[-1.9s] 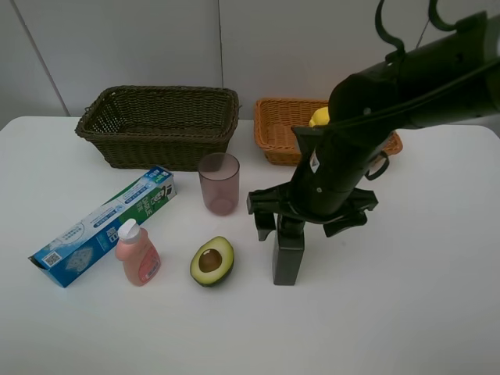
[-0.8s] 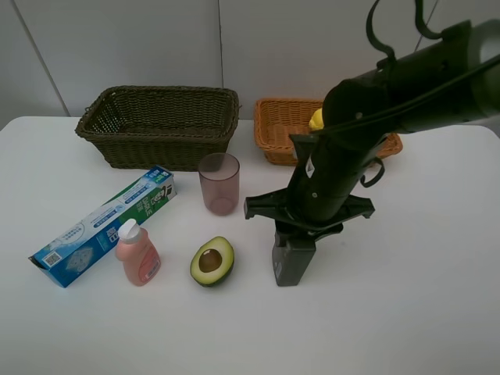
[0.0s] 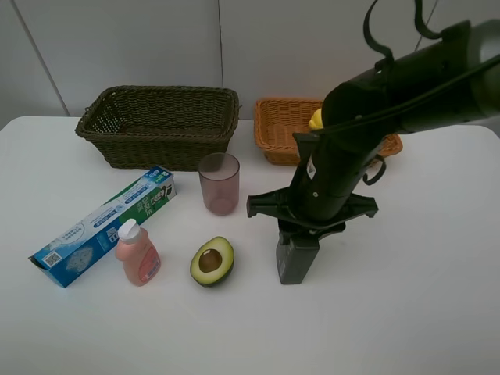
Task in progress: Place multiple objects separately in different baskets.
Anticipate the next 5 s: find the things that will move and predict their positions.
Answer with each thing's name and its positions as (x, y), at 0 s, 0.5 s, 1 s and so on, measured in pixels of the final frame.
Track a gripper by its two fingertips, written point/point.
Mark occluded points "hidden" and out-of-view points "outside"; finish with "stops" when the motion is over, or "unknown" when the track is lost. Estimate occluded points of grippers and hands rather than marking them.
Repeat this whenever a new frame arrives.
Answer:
dark grey bottle: (297, 252) (303, 226) (273, 164) (244, 101) (226, 76) (219, 90) (213, 105) (213, 116) (212, 121) (210, 125) (209, 125)
right gripper: (284, 244)/(312, 241) (287, 219)/(318, 214) (258, 155)/(288, 152) (229, 92)/(259, 91) (211, 68)/(238, 68) (206, 85)/(228, 87) (202, 100)/(222, 103) (199, 107)/(225, 111) (195, 101)/(232, 105) (194, 90)/(239, 92) (212, 88)/(263, 81)

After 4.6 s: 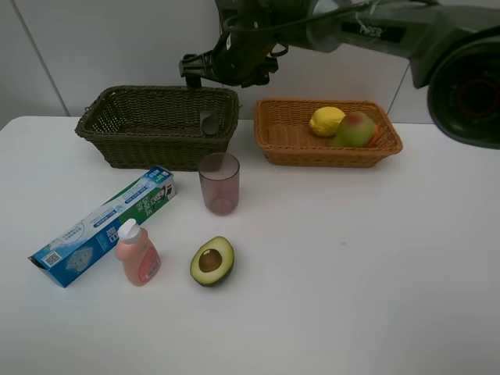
right gripper: (194, 88)/(240, 91) (214, 88)/(266, 80) (235, 88)/(293, 70) (293, 112)/(325, 102) (395, 173)/(421, 182) outside outside outside outside outside outside

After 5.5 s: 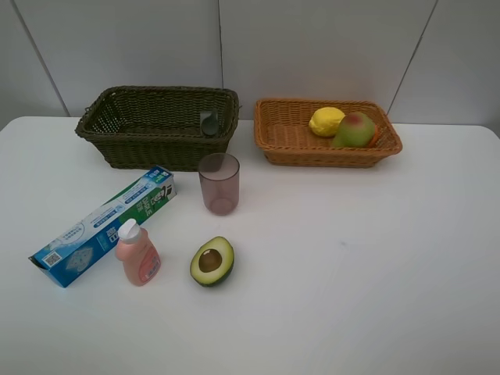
left gripper: outside outside outside (9, 166)/(20, 149) (89, 140)/(100, 129) (136, 121)/(168, 129) (161, 129)/(206, 144) (179, 151)/(220, 163) (185, 166)/(223, 176) (189, 174)/(218, 180) (196, 175)/(212, 178)

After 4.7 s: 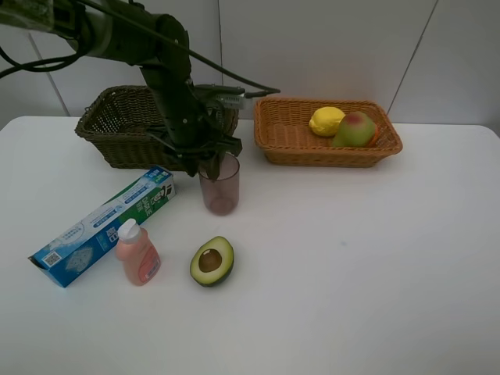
translucent pink cup: (220, 184) (221, 183) (218, 177) (206, 151) (184, 95) (133, 69) (115, 84) (118, 97) (124, 105) (128, 111) (127, 112)
left gripper: (192, 176)/(215, 180) (199, 175)/(210, 177) (199, 170)/(205, 170) (185, 144)/(193, 144) (162, 87)/(170, 87) (112, 61)/(119, 61) (96, 79)/(102, 77) (101, 91)/(107, 89) (108, 99)/(113, 96) (108, 100)/(122, 103) (101, 95)/(133, 109)

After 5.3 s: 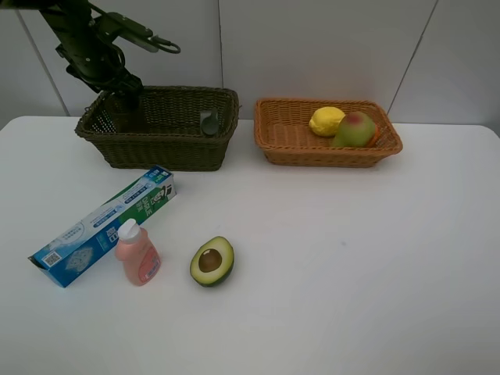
blue and green toothpaste box: (105, 225) (105, 225) (105, 225) (105, 225) (105, 225) (105, 225) (105, 225) (105, 225) (105, 226) (105, 227) (101, 214)
left gripper: (100, 95)/(134, 110) (88, 81)/(124, 98) (77, 72)/(119, 86) (86, 111)/(128, 121) (95, 160)/(135, 173) (101, 181)/(139, 195) (108, 201)/(143, 218) (107, 208)/(142, 226) (113, 209)/(136, 222) (114, 209)/(136, 221) (110, 196)/(133, 209)

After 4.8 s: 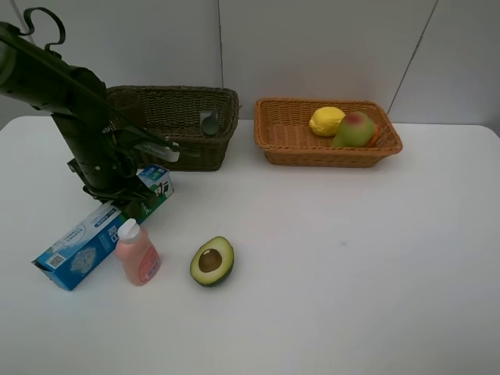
blue and green toothpaste box: (105, 227) (95, 194) (85, 162) (88, 118) (103, 85) (128, 84) (135, 89) (143, 93) (150, 99) (154, 109) (158, 117)
left gripper: (114, 209)/(136, 221) (104, 177)/(128, 190) (94, 144)/(120, 158) (102, 107)/(122, 120) (122, 81)/(134, 93) (146, 86)/(154, 96) (152, 90)/(160, 100) (158, 94)/(165, 104) (162, 98)/(170, 109) (165, 102)/(175, 116) (167, 106)/(179, 123)

